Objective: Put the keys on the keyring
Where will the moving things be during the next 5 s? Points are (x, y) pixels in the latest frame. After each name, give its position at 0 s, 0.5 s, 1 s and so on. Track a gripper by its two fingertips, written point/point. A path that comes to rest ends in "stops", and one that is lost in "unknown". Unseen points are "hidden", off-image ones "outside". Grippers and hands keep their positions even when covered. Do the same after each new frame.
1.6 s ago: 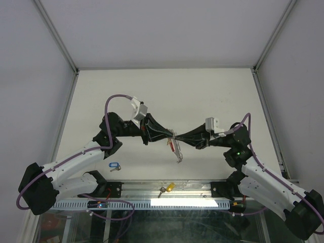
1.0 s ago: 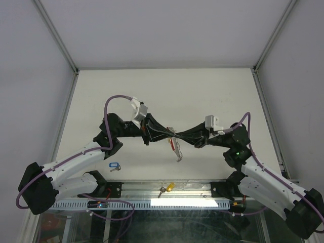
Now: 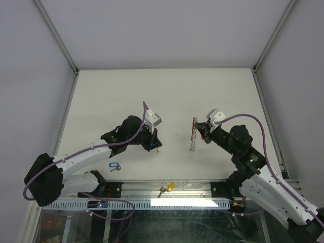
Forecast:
red-handled metal keyring holder: (194, 134) (194, 134) (194, 134) (193, 134) (193, 134) (193, 135) (193, 135) (192, 136) (189, 141) (183, 143) (181, 142)
key with yellow tag: (158, 149) (158, 149) (158, 149) (158, 149) hidden (158, 149) (159, 149) (163, 146) (166, 141) (169, 139) (171, 137)
robot's left gripper: (162, 144)/(162, 145) (165, 146)/(165, 146) (165, 141)/(168, 144) (162, 143)/(166, 148) (162, 145)/(165, 149) (162, 146)/(165, 149) (163, 146)/(165, 148) (164, 146)/(164, 147) (167, 138)/(167, 139) (169, 135)/(169, 135) (170, 136)/(170, 137)
robot's right gripper: (194, 124)/(194, 124) (196, 124)/(196, 124) (196, 125)/(196, 125) (196, 125)/(196, 125) (195, 126)/(195, 126) (195, 126)/(195, 126) (195, 126)/(195, 126) (195, 127)/(195, 127) (189, 134)/(189, 134) (183, 139)/(183, 139) (180, 136)/(180, 136)

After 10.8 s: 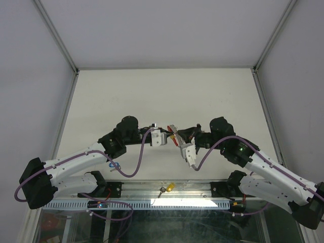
red-handled metal keyring holder: (176, 138) (175, 138) (175, 138) (179, 143) (181, 149) (179, 152) (185, 151) (190, 150) stops
key with yellow tag: (173, 136) (172, 136) (172, 136) (169, 139) (168, 142) (169, 142) (165, 141) (166, 144) stops
robot's left gripper: (174, 133)/(174, 134) (174, 134)/(174, 135) (174, 133)/(174, 134) (170, 131)/(170, 131) (168, 135)/(168, 136) (171, 139)/(171, 140) (164, 137)/(164, 137) (162, 145)/(163, 146) (160, 142)/(164, 147) (161, 145)/(165, 149) (159, 149)/(164, 152)
robot's right gripper: (177, 132)/(177, 132) (175, 132)/(175, 132) (176, 133)/(176, 133) (181, 133)/(181, 133) (184, 144)/(184, 144) (181, 145)/(181, 145) (189, 141)/(189, 141) (192, 141)/(192, 141) stops

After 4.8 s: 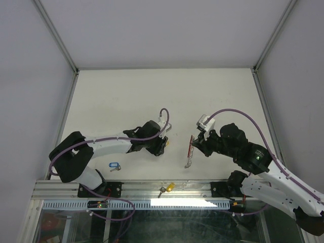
red-handled metal keyring holder: (190, 150) (190, 151) (190, 152) (185, 154) (179, 156) (175, 155) (173, 152) (173, 152) (174, 151) (175, 148) (176, 147)
key with yellow tag: (167, 144) (167, 143) (166, 144) (165, 141) (165, 139) (169, 141) (174, 144) (174, 144) (173, 144) (173, 146) (172, 147)
robot's left gripper: (159, 149)/(163, 153) (160, 148)/(164, 150) (161, 147)/(161, 148) (159, 142)/(160, 142) (162, 136)/(162, 136) (167, 136)/(167, 137) (170, 140)/(170, 141) (170, 141)/(170, 142) (170, 142)/(170, 143) stops
robot's right gripper: (192, 143)/(192, 143) (192, 144)/(192, 144) (192, 144)/(192, 144) (191, 145)/(191, 145) (181, 152)/(181, 152) (174, 141)/(174, 141) (172, 142)/(172, 142) (173, 141)/(173, 141) (174, 140)/(174, 140) (176, 137)/(176, 137) (177, 137)/(177, 137)

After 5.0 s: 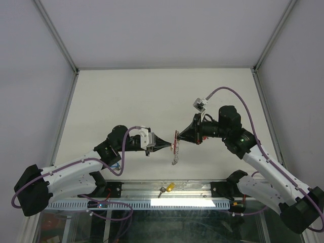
red-handled metal keyring holder: (176, 147) (176, 148) (191, 140) (188, 153) (185, 155) (185, 156) (181, 151) (172, 146) (169, 149) stops
key with yellow tag: (172, 147) (173, 145) (164, 135) (154, 130) (154, 134) (155, 143) (160, 151) (162, 152) stops
robot's left gripper: (171, 144)/(171, 145) (173, 142)/(173, 143) (163, 132)/(164, 133) (152, 126)/(153, 127) (151, 131)/(152, 131) (153, 141)/(153, 141) (160, 146)/(162, 148) (165, 136)/(168, 143) (168, 137)/(169, 146) (168, 140)/(168, 147) (169, 140)/(169, 148)
robot's right gripper: (177, 137)/(177, 137) (176, 138)/(176, 138) (189, 131)/(189, 131) (175, 142)/(175, 142) (171, 145)/(171, 145) (172, 148)/(172, 148) (174, 143)/(174, 143) (176, 140)/(176, 140) (171, 143)/(171, 143) (171, 142)/(171, 142) (169, 141)/(169, 141)

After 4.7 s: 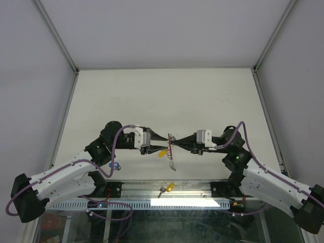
red-handled metal keyring holder: (171, 150) (169, 150) (169, 150) (172, 152) (168, 145) (163, 137) (159, 145) (159, 147) (156, 144) (150, 136) (150, 133)
robot's left gripper: (168, 140)/(168, 147) (169, 140)/(169, 147) (169, 140)/(169, 145) (169, 142)/(169, 143) (167, 136)/(167, 137) (162, 129)/(163, 130) (161, 139)/(162, 140) (161, 147)/(161, 148) (157, 138)/(157, 139) (149, 128)/(149, 129) (149, 127)/(149, 128)
robot's right gripper: (170, 142)/(170, 142) (169, 142)/(169, 142) (168, 143)/(168, 143) (168, 142)/(168, 142) (175, 141)/(176, 137) (178, 139)/(180, 134) (177, 140)/(178, 137) (175, 143)/(175, 140) (171, 141)/(173, 138) (169, 150)/(172, 150) (166, 153)/(170, 152)

